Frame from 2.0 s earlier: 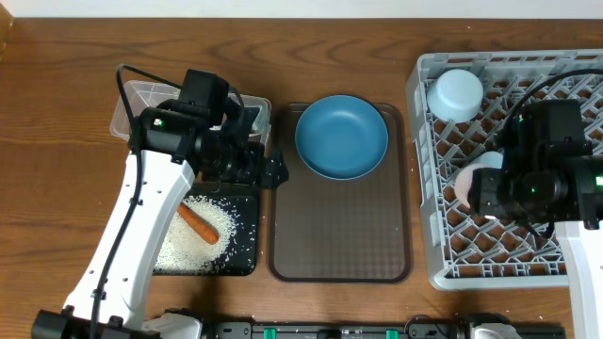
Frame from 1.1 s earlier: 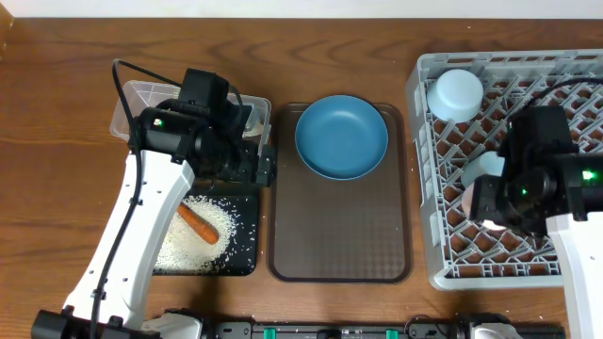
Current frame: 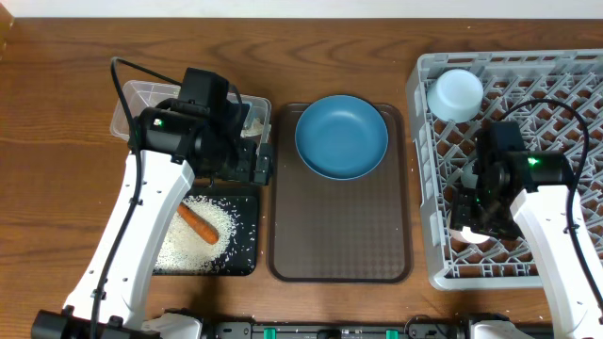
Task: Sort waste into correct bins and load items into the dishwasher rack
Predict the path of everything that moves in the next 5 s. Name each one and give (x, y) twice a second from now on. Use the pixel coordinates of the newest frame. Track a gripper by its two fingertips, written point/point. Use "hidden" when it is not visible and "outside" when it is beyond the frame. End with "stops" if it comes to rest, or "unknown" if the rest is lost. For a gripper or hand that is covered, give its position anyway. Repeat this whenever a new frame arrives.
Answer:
blue plate: (341, 137) (341, 137) (341, 137) (341, 137) (341, 137) (341, 137) (341, 137) (341, 137) (346, 134) (341, 122) (376, 83)
robot's left gripper: (223, 165)/(270, 171) (223, 165)/(270, 171) (218, 156)/(265, 162) (206, 135)/(255, 141) (203, 127)/(253, 134) stops
robot's right gripper: (458, 223)/(489, 230) (448, 221)/(499, 231) (435, 158)/(473, 163) (339, 145)/(364, 138) (304, 156)/(328, 145) (294, 164)/(315, 154) (287, 172)/(322, 155) (301, 167)/(313, 161) (310, 153)/(310, 153) (299, 138)/(299, 138) (351, 91)/(351, 91)

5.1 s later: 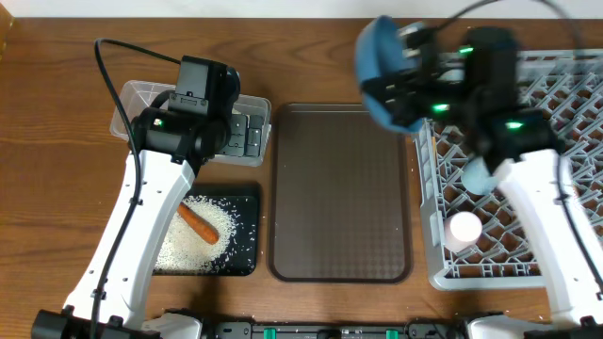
blue plate: (385, 74) (478, 65) (537, 87) (540, 94) (527, 92) (528, 93) (539, 97) (558, 128) (554, 149) stops
robot's right gripper: (371, 83)/(371, 83) (480, 75)/(480, 75) (532, 102)/(532, 102) (534, 106)/(534, 106) (519, 103)/(519, 103) (514, 105)/(514, 105) (538, 110)/(538, 110) (557, 153)/(556, 158) (570, 190)/(566, 209) (572, 166)/(562, 198) (497, 129)/(538, 144)

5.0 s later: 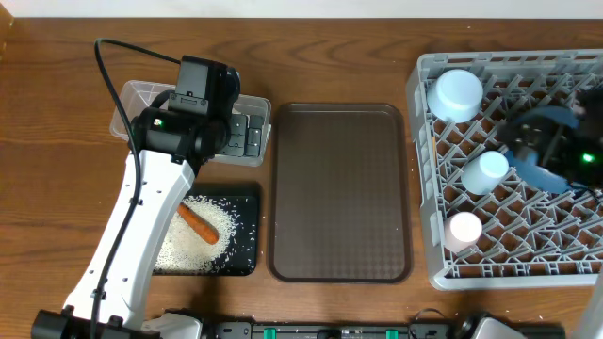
robot's right gripper: (497, 129)/(538, 144) (475, 132)/(533, 137) (478, 132)/(536, 137) (480, 132)/(539, 138) (482, 164)/(553, 159) (495, 239)/(571, 229) (470, 217)/(537, 208) (451, 187)/(509, 179) (437, 188)/(490, 181) (429, 196)/(480, 190) (429, 196)/(480, 190)

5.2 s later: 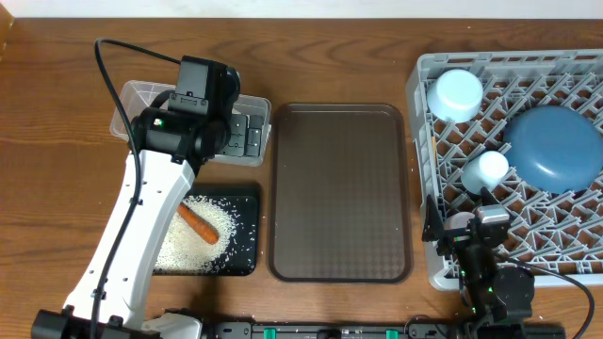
robot's left gripper: (202, 128)/(253, 134) (202, 128)/(253, 134) (176, 124)/(236, 130) (117, 176)/(192, 186) (155, 203)/(215, 211) (169, 184)/(223, 188) (181, 188)/(230, 191) (169, 192)/(219, 191) stops

